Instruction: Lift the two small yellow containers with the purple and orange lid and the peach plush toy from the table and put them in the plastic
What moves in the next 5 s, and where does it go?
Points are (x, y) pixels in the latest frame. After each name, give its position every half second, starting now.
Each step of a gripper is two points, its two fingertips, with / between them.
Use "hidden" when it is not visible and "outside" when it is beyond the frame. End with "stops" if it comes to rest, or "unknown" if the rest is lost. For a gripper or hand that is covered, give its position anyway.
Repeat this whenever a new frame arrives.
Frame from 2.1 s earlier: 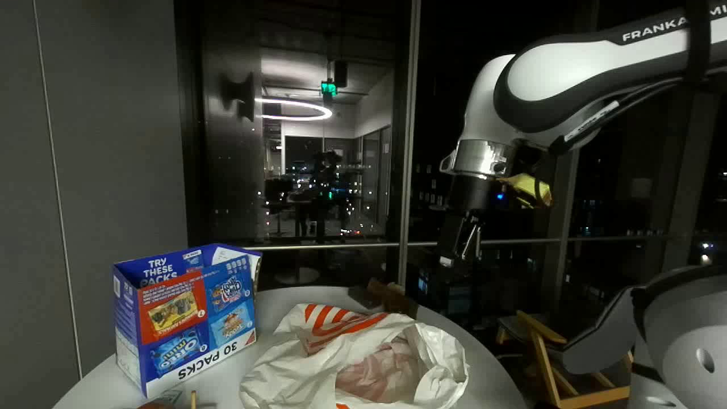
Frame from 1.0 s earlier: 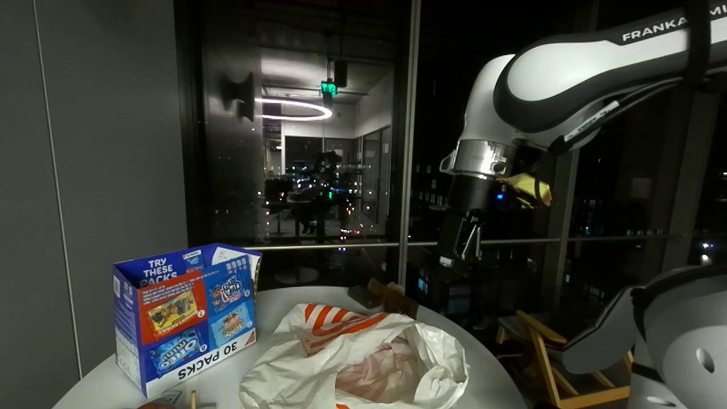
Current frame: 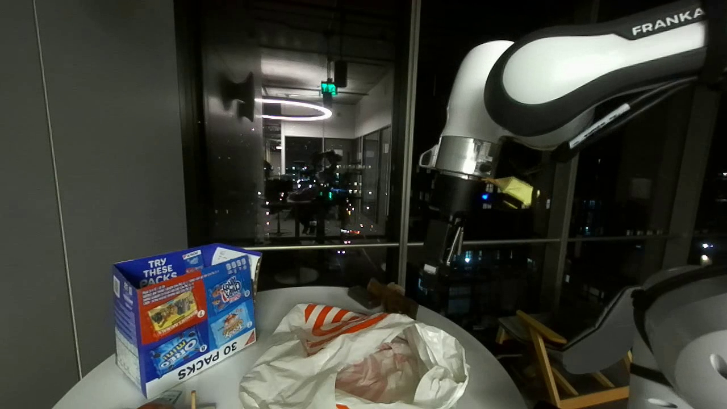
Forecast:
gripper: (442, 273)/(428, 287) (406, 320)/(398, 350) (404, 405)/outside outside outside outside outside outside outside outside outside

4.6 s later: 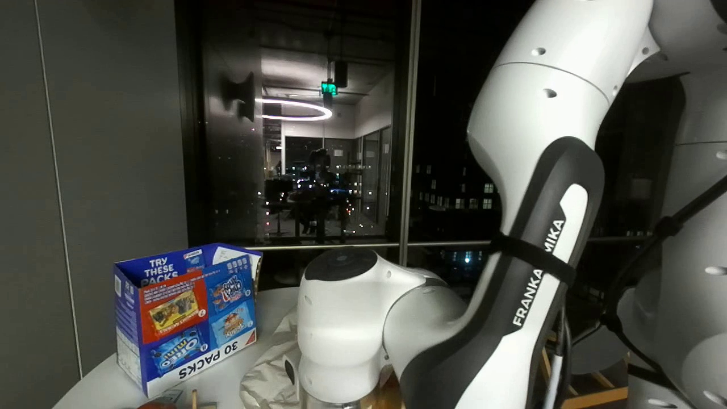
yellow container with purple lid: hidden hidden hidden (330, 386) (386, 347) (425, 355) (412, 371) (387, 381) (386, 394) stops
gripper: outside outside outside (341, 380)/(326, 402) (409, 325)/(398, 344) (442, 343)/(434, 364) (417, 358)/(411, 381) (389, 360)/(383, 383) (387, 339)/(376, 377) (390, 339)/(391, 373) (392, 338)/(394, 373)

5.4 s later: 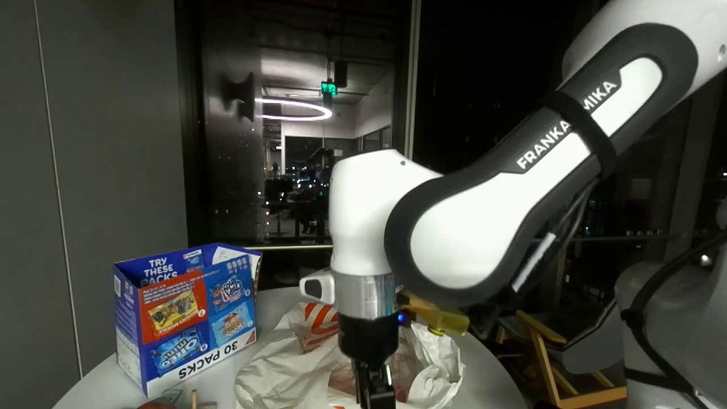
yellow container with orange lid: hidden hidden hidden hidden hidden hidden hidden hidden (379, 330) (387, 362) (397, 392)
gripper: (365, 396)/outside outside outside outside outside outside outside (387, 344)/(388, 371) (380, 313)/(378, 336) (390, 351)/(389, 376) (403, 380)/outside

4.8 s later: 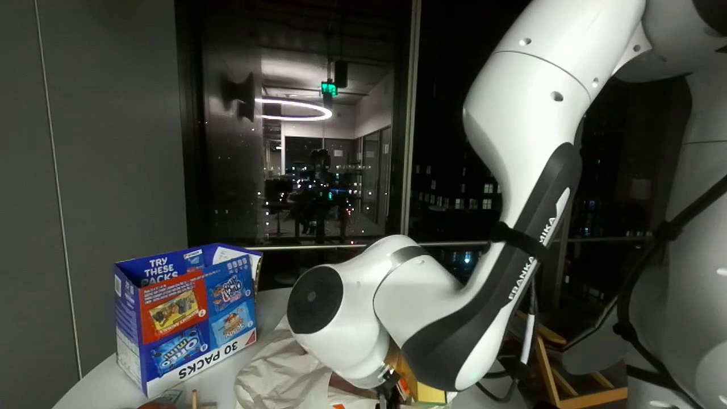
yellow container with orange lid: (396, 389) (398, 398) (399, 407) stops
gripper: (398, 371)/(398, 398) (412, 408)/outside (368, 328)/(369, 382) (320, 339)/(326, 404) (255, 374)/outside (246, 378)/outside (206, 329)/(217, 396) (129, 345)/(126, 406) (128, 369)/outside (127, 402)/outside (131, 390)/outside

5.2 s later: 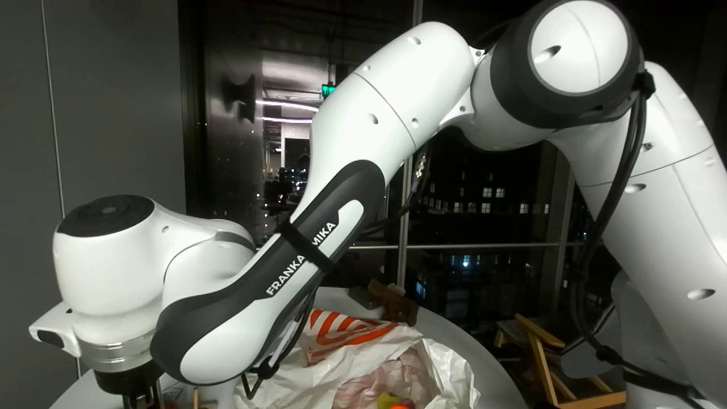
peach plush toy with green leaves: (157, 407) (157, 407) (157, 407) (157, 406) (149, 398) (160, 366) (210, 346) (276, 350) (343, 354) (365, 365) (381, 378)
gripper: (139, 386)/outside (147, 387)/outside (142, 391)/outside (146, 398)/outside (143, 397)/(143, 402) (155, 330)/(155, 335) (239, 274)/(240, 278) (316, 276)/(317, 279) (349, 294)/(350, 298) (364, 308)/(365, 311) (373, 314)/(374, 318)

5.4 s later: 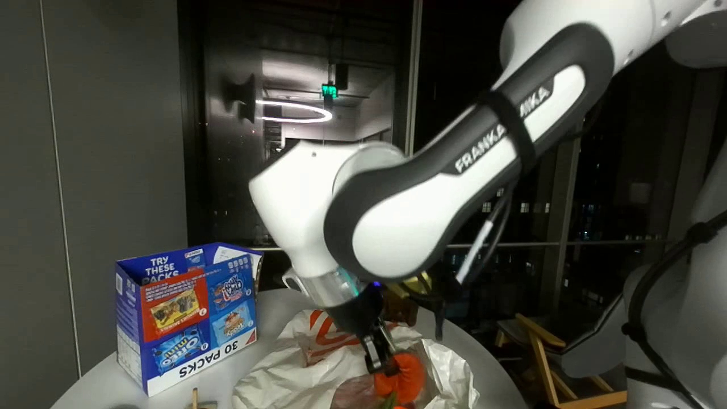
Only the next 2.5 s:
gripper: (390, 362)/(391, 367) (390, 363)/(392, 372) (389, 358)/(394, 378) (371, 343)/(386, 387) (371, 299)/(390, 354) (376, 298)/(395, 354)

